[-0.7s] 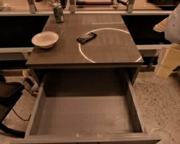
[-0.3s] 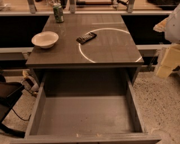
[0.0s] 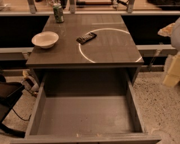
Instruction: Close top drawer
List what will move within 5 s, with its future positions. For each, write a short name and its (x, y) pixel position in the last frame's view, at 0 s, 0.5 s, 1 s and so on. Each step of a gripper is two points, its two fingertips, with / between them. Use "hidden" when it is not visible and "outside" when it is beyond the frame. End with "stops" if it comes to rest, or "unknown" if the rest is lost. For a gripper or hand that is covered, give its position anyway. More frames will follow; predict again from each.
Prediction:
robot gripper with yellow fingers: (158, 33)/(166, 87) (165, 48)/(176, 103) (171, 80)/(179, 126) (174, 107)/(179, 143) outside outside outside outside outside outside outside

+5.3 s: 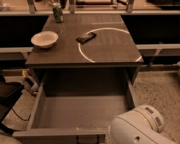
grey drawer with black handle: (86, 104) (86, 102) (86, 99) (86, 96) (86, 93) (86, 91) (86, 89) (86, 88) (86, 86) (86, 84) (86, 82)
robot gripper with yellow fingers: outside outside outside outside (99, 134)/(106, 133) (103, 124)/(110, 124) (105, 117)/(112, 116) (106, 110)/(113, 109) (106, 105)/(113, 104) (104, 101)/(111, 100) (102, 97)/(109, 97)

